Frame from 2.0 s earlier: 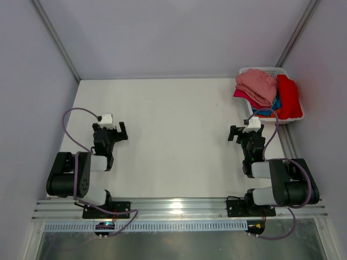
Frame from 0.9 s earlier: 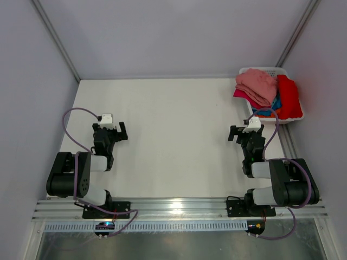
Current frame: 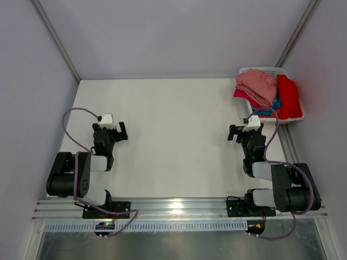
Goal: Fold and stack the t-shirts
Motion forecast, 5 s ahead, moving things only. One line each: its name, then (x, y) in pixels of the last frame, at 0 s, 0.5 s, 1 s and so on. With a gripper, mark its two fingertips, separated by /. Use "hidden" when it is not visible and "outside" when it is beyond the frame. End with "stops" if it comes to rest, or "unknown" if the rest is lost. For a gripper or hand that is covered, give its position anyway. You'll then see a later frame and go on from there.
robot's left gripper: (106, 127)/(124, 126) (106, 127)/(124, 126) (106, 127)/(124, 126) (106, 127)/(124, 126) (106, 127)/(124, 126) (106, 127)/(124, 126) (107, 127)/(125, 127) (108, 116)/(126, 117) (120, 92)/(136, 102) (140, 115)/(142, 118) (142, 119)/(142, 120)
robot's right gripper: (230, 126)/(249, 125) (233, 104)/(253, 100) (220, 113)/(235, 101) (214, 122)/(227, 111) (212, 121)/(220, 117) (212, 123)/(217, 118) (210, 126)/(218, 117) (209, 128)/(217, 118) (210, 129)/(217, 118) (211, 131)/(217, 121) (214, 127)/(216, 123)

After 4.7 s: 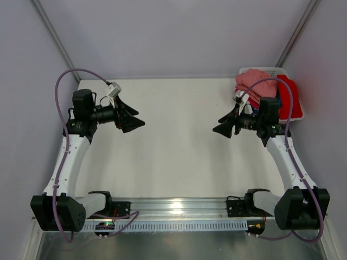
salmon pink t-shirt: (258, 87) (258, 87) (258, 87) (258, 87) (258, 87) (258, 87) (258, 87) (258, 87) (257, 86) (257, 78) (230, 79)
robot's left gripper: (139, 113)/(145, 122) (138, 113)/(145, 123) (141, 117)/(141, 117) (141, 117)/(141, 117) (141, 117)/(141, 117) (132, 110)/(144, 118) (119, 104)/(135, 107) (118, 104)/(134, 108) (119, 108)/(135, 111) stops
robot's right gripper: (213, 129)/(218, 121) (213, 129)/(217, 122) (215, 126)/(215, 126) (215, 127)/(215, 127) (215, 127)/(215, 127) (212, 131)/(221, 119) (237, 93)/(256, 89) (241, 83)/(254, 80) (246, 87)/(251, 85) (254, 79)/(254, 79) (260, 36)/(260, 36)

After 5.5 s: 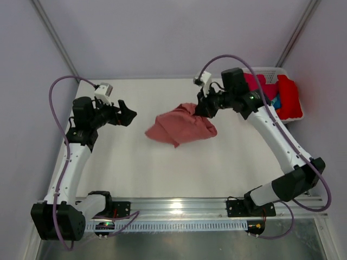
salmon pink t-shirt: (182, 126) (177, 129) (166, 134) (158, 151) (168, 172) (168, 172) (168, 172) (168, 171) (167, 166) (155, 140) (141, 112)
robot's left gripper: (120, 109)/(136, 113) (118, 104)/(134, 108) (118, 107)/(134, 110) (118, 107)/(134, 110) (119, 107)/(135, 110) (131, 119)/(140, 128) (143, 149)/(149, 161) (152, 157)/(158, 167) (158, 155)/(158, 155) (142, 110)/(142, 111) (120, 92)/(120, 92)
robot's right gripper: (194, 112)/(194, 112) (196, 131)/(196, 131) (165, 122)/(165, 121) (161, 143)/(161, 133) (180, 164)/(181, 145) (191, 162)/(195, 143) (209, 137)/(222, 123) (211, 135)/(226, 122) (211, 136)/(225, 123) (210, 137)/(224, 124) (209, 138)/(222, 125)

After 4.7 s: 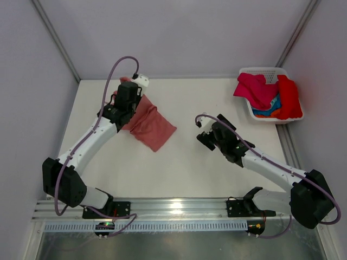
salmon pink t-shirt: (145, 118) (137, 106) (147, 108) (158, 121) (168, 133) (168, 133) (168, 133) (168, 132) (156, 118) (151, 117) (163, 134)
robot's left gripper: (128, 100)/(128, 100) (115, 66)/(115, 66) (136, 74)/(136, 74) (167, 88)/(168, 89) (163, 102)/(176, 115) (151, 123)/(164, 136) (161, 133)/(171, 143) (169, 134)/(169, 134) (163, 78)/(163, 78) (150, 78)/(151, 78) (172, 132)/(172, 132)

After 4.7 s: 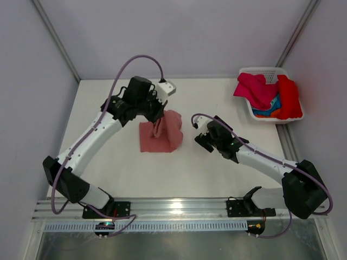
salmon pink t-shirt: (162, 133) (163, 135) (165, 137) (165, 137) (165, 137) (165, 137) (165, 137) (165, 137) (165, 134) (181, 119) (192, 108)
robot's left gripper: (163, 115)/(163, 115) (175, 134)/(182, 149) (164, 127)/(173, 143) (145, 135)/(156, 149) (119, 122)/(136, 128) (117, 121)/(135, 127) (117, 123)/(135, 127) (118, 123)/(136, 128) (118, 124)/(136, 129) (119, 124)/(136, 129) (127, 128)/(143, 134)
robot's right gripper: (208, 141)/(221, 127) (210, 140)/(223, 127) (211, 140)/(224, 127) (206, 142)/(218, 128) (188, 156)/(194, 139) (184, 166)/(189, 149) (181, 170)/(184, 154) (181, 156)/(184, 148) (184, 142)/(184, 142) (197, 73)/(197, 73) (193, 73)/(193, 73)

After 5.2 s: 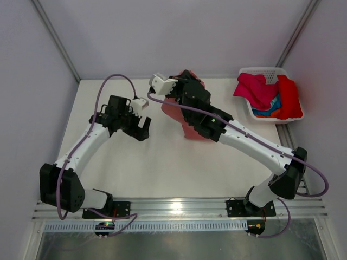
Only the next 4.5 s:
salmon pink t-shirt: (189, 108) (173, 88) (180, 101) (182, 107) (182, 110) (180, 113) (170, 115) (159, 117) (162, 120) (171, 131)
robot's left gripper: (134, 128)/(149, 136) (147, 132)/(159, 145) (151, 132)/(163, 147) (154, 129)/(165, 141) (154, 118)/(166, 130) (172, 127)/(172, 127) (127, 93)/(127, 93) (103, 83)/(103, 83) (112, 102)/(112, 102) (130, 129)/(137, 138)
robot's right gripper: (185, 70)/(185, 70) (190, 38)/(190, 38) (179, 50)/(179, 50) (179, 50)/(179, 50) (179, 54)/(179, 54) (177, 62)/(177, 62) (192, 71)/(192, 71) (209, 81)/(209, 81) (220, 90)/(220, 90) (215, 94)/(215, 94)

